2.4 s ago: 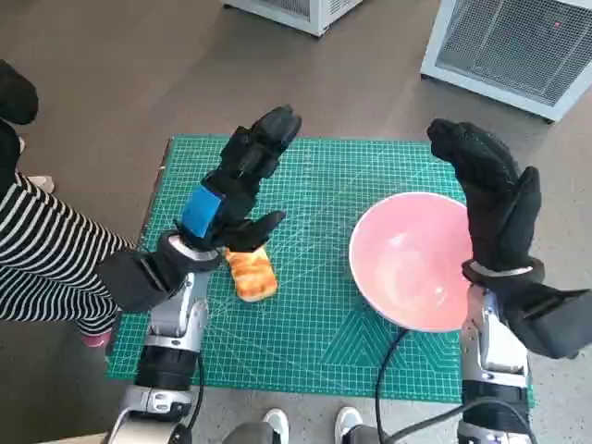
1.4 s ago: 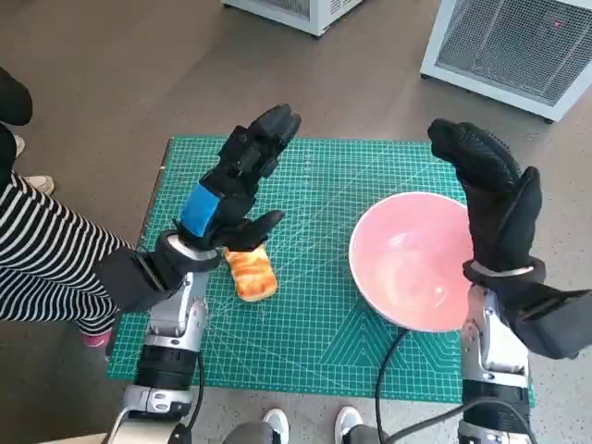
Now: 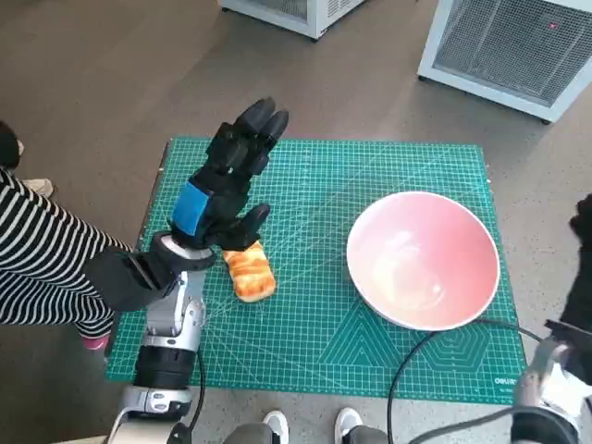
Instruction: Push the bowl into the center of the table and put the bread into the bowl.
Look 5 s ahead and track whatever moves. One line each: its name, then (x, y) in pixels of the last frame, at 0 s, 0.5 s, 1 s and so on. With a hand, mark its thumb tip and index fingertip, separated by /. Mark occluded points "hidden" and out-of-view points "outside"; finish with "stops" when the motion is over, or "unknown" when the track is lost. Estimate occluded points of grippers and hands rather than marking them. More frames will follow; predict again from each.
pink bowl: (425, 262) (425, 262) (415, 255) (393, 241) (363, 232) (343, 230) (339, 229) stops
left robot hand: (267, 207)/(270, 101) (267, 204)/(271, 99) (263, 204)/(267, 97) (252, 208)/(253, 100) (247, 211)/(243, 102) (250, 214)/(242, 104) (252, 217)/(244, 108) (241, 229)/(248, 134) (223, 248)/(253, 176) (205, 268)/(258, 217) (202, 280)/(264, 249)
right robot hand: (590, 213)/(581, 204) (583, 230)/(535, 210) (551, 220)/(501, 201) (514, 199)/(470, 182) (482, 176)/(438, 162) (463, 162)/(418, 151) (479, 148)/(432, 131) (501, 146)/(443, 119) (515, 154)/(440, 119) (528, 163)/(436, 119) (531, 166)/(433, 120)

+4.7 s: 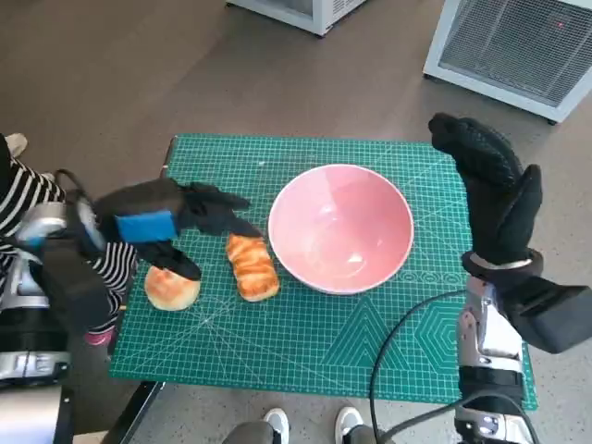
oblong striped bread: (251, 265) (251, 265) (251, 265) (251, 265) (251, 265) (249, 265) (239, 255) (251, 231) (310, 211) (369, 191) (369, 206)
left robot hand: (198, 276)/(260, 234) (205, 282)/(266, 256) (212, 284)/(270, 262) (222, 280)/(274, 261) (229, 282)/(278, 264) (231, 282)/(278, 267) (221, 272)/(268, 258) (232, 250)/(283, 232) (290, 232)/(344, 210) (349, 214)/(406, 188) (349, 228)/(405, 201)
right robot hand: (534, 166)/(435, 119) (529, 166)/(433, 122) (527, 171)/(431, 127) (528, 175)/(433, 132) (529, 180)/(435, 137) (531, 183)/(438, 139) (532, 183)/(439, 138) (534, 184)/(441, 139) (538, 188)/(445, 142) (542, 192)/(449, 144) (553, 201)/(457, 148)

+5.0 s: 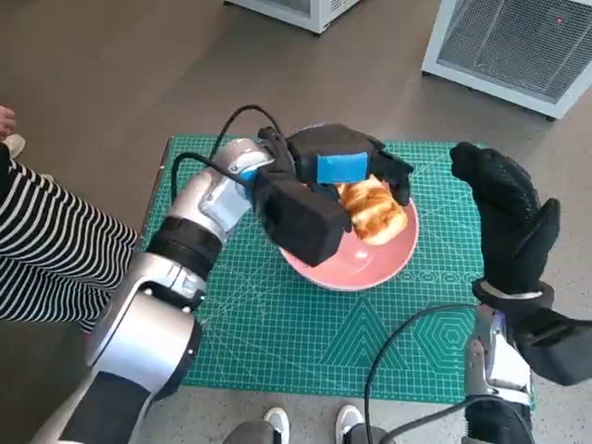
oblong striped bread: (369, 206) (356, 215) (336, 234) (339, 233) (341, 232) stops
round bread bun: hidden hidden (172, 284) (172, 284) (172, 284) (172, 284) (172, 284) (172, 284) (175, 282) (176, 279) (171, 267)
left robot hand: (349, 228)/(405, 201) (328, 223)/(410, 182) (269, 214)/(352, 159) (225, 235)/(302, 177) (180, 256)/(253, 195) (136, 277)/(204, 214) (141, 288)/(204, 229) (147, 294)/(209, 245) (154, 296)/(214, 259) (155, 295)/(206, 266) (150, 283)/(201, 256)
right robot hand: (553, 201)/(457, 148) (561, 202)/(463, 146) (559, 200)/(462, 145) (552, 196)/(456, 145) (546, 192)/(450, 145) (539, 189)/(444, 144) (545, 189)/(449, 144) (550, 189)/(451, 143) stops

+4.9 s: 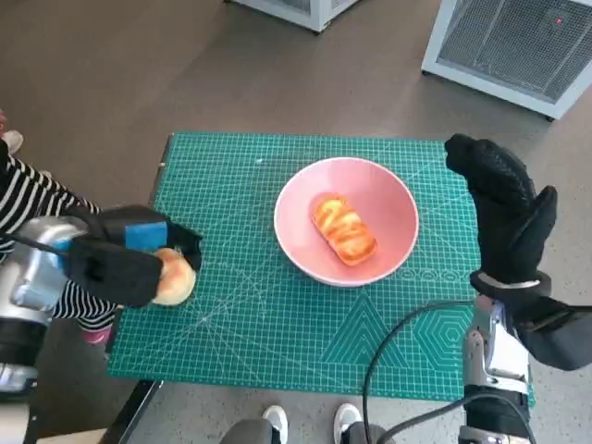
round bread bun: (168, 277) (182, 227) (265, 190) (292, 214) (319, 238) (328, 249) stops
left robot hand: (148, 291)/(198, 266) (160, 249)/(213, 215) (233, 213)/(297, 183) (269, 218)/(331, 188) (305, 223)/(366, 192) (331, 209)/(387, 155) (349, 182)/(400, 91) (334, 163)/(364, 60) (303, 153)/(308, 53) (296, 154)/(299, 46) (288, 158)/(280, 44)
right robot hand: (550, 188)/(452, 141) (549, 189)/(451, 142) (545, 186)/(449, 141) (552, 192)/(454, 144) (559, 199)/(460, 147) (566, 194)/(466, 142) (575, 182)/(471, 131) (583, 159)/(476, 107) (589, 133)/(478, 81) (585, 130)/(476, 81) (584, 130)/(477, 81)

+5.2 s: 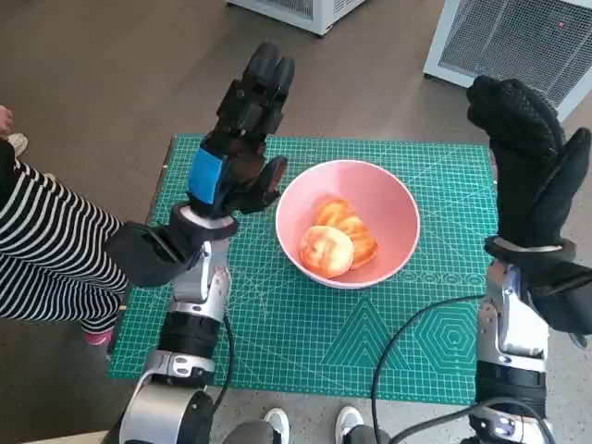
left robot hand: (284, 160)/(271, 44) (286, 166)/(270, 54) (283, 168)/(268, 55) (280, 171)/(265, 57) (277, 176)/(261, 63) (273, 179)/(257, 65) (270, 181)/(254, 66) (268, 183)/(252, 68) (268, 184)/(253, 68) (271, 185)/(258, 67) (272, 185)/(261, 67)
right robot hand: (585, 130)/(477, 81) (578, 131)/(475, 83) (555, 130)/(460, 88) (533, 130)/(446, 93) (521, 130)/(437, 95) (509, 131)/(427, 97) (503, 133)/(420, 99) (498, 136)/(415, 101) (498, 137)/(412, 100) (504, 135)/(414, 97) (508, 133)/(415, 95)

